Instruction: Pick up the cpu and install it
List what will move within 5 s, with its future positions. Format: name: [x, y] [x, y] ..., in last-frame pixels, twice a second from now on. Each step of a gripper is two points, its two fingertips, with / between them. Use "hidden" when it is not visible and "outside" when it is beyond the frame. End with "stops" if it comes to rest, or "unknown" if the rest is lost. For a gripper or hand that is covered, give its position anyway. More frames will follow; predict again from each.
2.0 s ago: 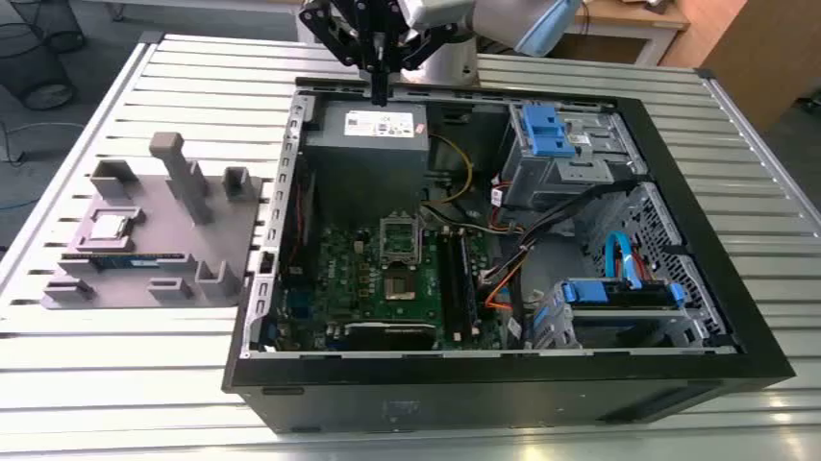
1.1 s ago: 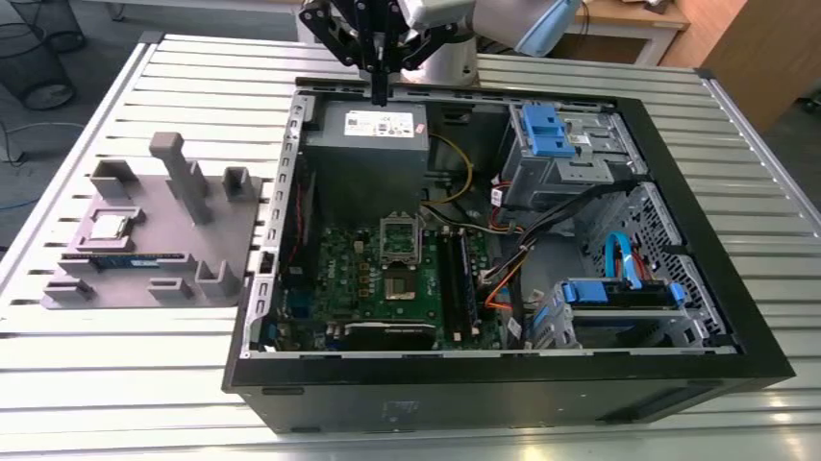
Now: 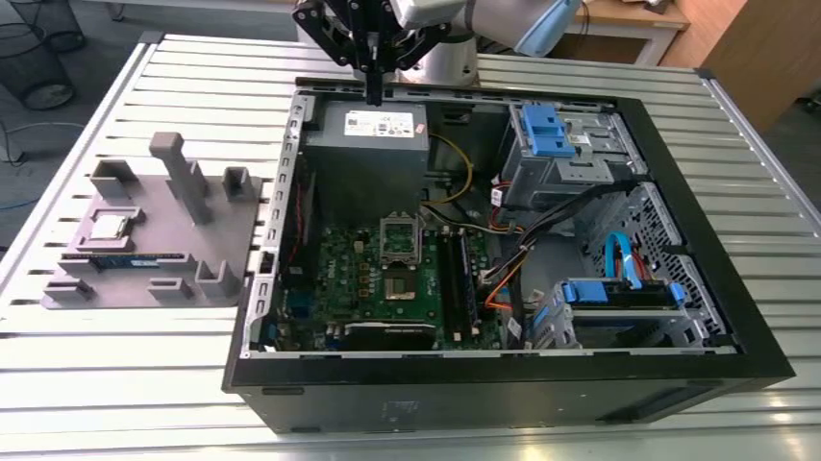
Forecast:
gripper: [376, 105]/[376, 105] [376, 105]/[375, 105] [374, 105]/[373, 105] [370, 105]/[370, 105] [367, 105]/[366, 105] [365, 105]/[365, 105] [365, 105]/[364, 105] [363, 105]/[363, 105] [359, 105]/[358, 105] [352, 105]/[352, 105] [347, 105]/[346, 105]

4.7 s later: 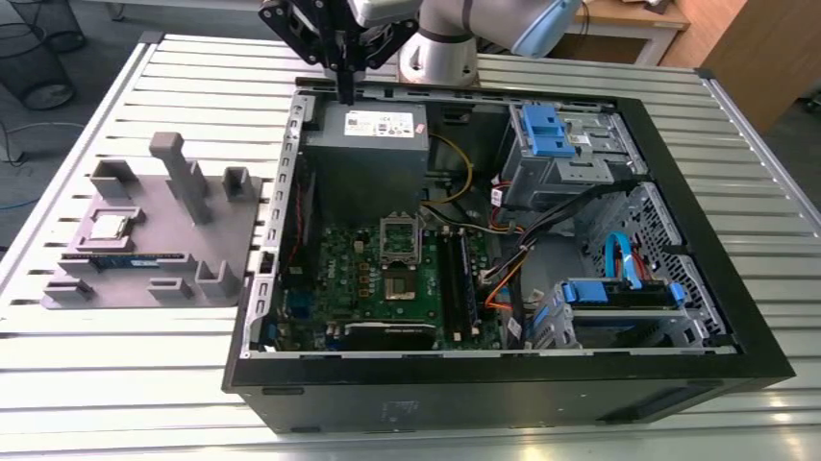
gripper: [350, 105]/[349, 105] [344, 105]/[344, 105] [338, 105]/[337, 105] [332, 105]/[332, 105] [328, 105]/[327, 105] [324, 105]/[323, 105] [320, 105]/[319, 105] [316, 105]/[315, 105] [312, 105]/[311, 105] [307, 105]/[306, 105] [301, 105]/[301, 105]

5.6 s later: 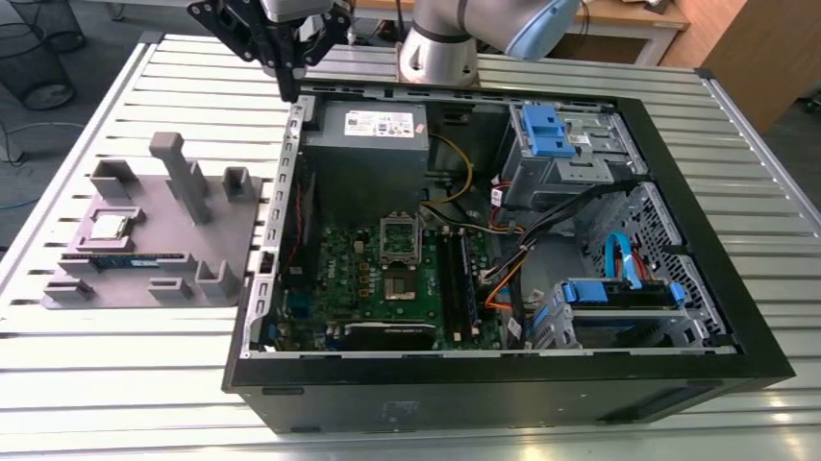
gripper: [295, 104]/[294, 104] [290, 104]/[289, 104] [284, 104]/[283, 104] [279, 104]/[279, 104] [275, 104]/[274, 104] [270, 104]/[270, 104] [266, 104]/[266, 104] [262, 104]/[262, 104] [256, 104]/[256, 104] [248, 104]/[247, 104] [239, 104]/[239, 104]

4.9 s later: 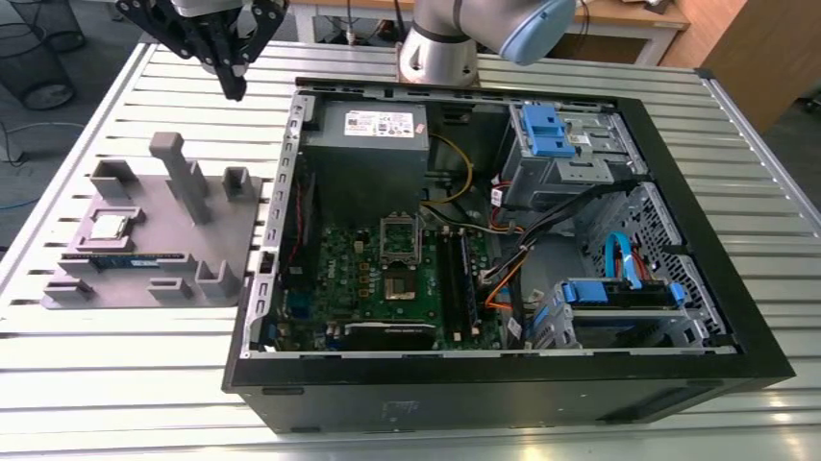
gripper: [241, 104]/[240, 104] [233, 104]/[233, 104] [226, 104]/[225, 104] [219, 103]/[218, 103] [212, 103]/[212, 103] [205, 103]/[204, 103] [198, 103]/[197, 103] [192, 103]/[191, 103] [186, 103]/[185, 103] [179, 103]/[179, 103] [172, 103]/[171, 103]

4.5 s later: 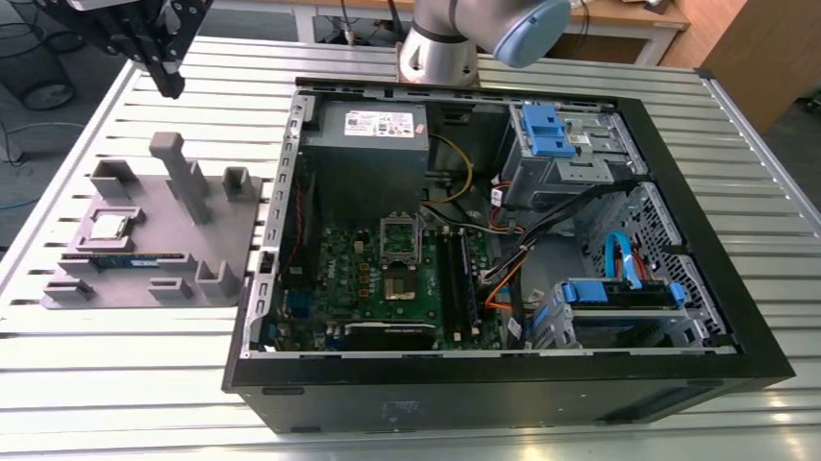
gripper: [179, 103]/[179, 103] [172, 103]/[171, 103] [164, 103]/[164, 103] [156, 103]/[156, 103] [148, 103]/[148, 103] [140, 103]/[140, 103] [132, 103]/[132, 103] [125, 103]/[124, 103] [118, 103]/[117, 103] [112, 103]/[111, 103] [106, 104]/[105, 104]

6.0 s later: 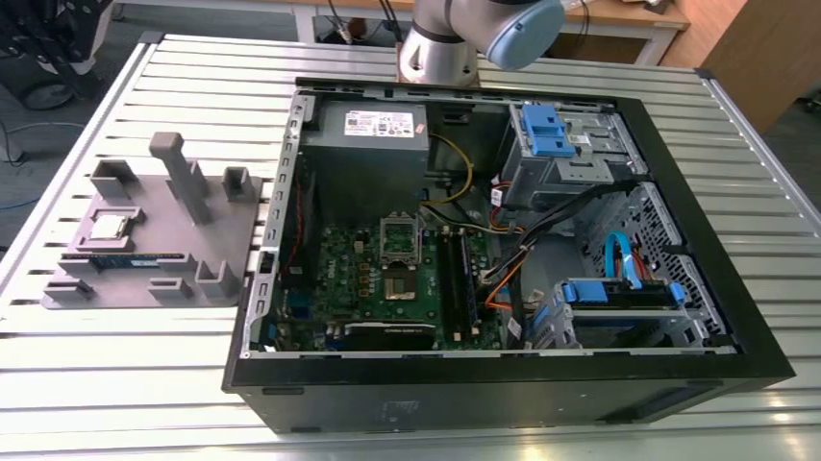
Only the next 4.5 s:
gripper: [99, 107]/[99, 107] [97, 107]/[96, 107] [92, 109]/[92, 109] [89, 113]/[89, 113] [88, 115]/[87, 115] [89, 116]/[88, 116] [89, 121]/[88, 121] [89, 128]/[89, 128] [91, 134]/[90, 134] [91, 137]/[91, 137]

